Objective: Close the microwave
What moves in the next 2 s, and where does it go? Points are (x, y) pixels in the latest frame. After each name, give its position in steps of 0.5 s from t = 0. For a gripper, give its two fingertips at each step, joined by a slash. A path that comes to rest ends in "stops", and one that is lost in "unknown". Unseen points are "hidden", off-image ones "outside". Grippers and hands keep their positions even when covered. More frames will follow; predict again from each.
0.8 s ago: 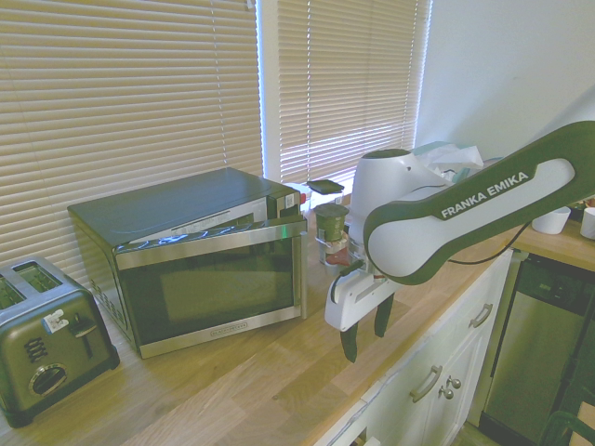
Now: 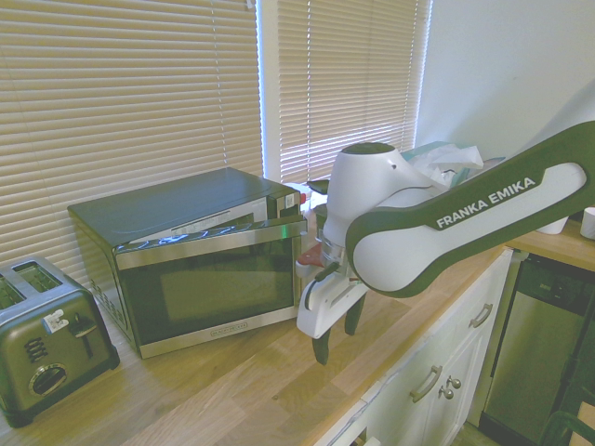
black and steel microwave door: (217, 285) (217, 285) (217, 285) (211, 279) (205, 273)
robot gripper: (324, 364)/(351, 334) (278, 346)/(310, 316) (236, 303)/(277, 282) (225, 282)/(270, 260) (214, 260)/(263, 237)

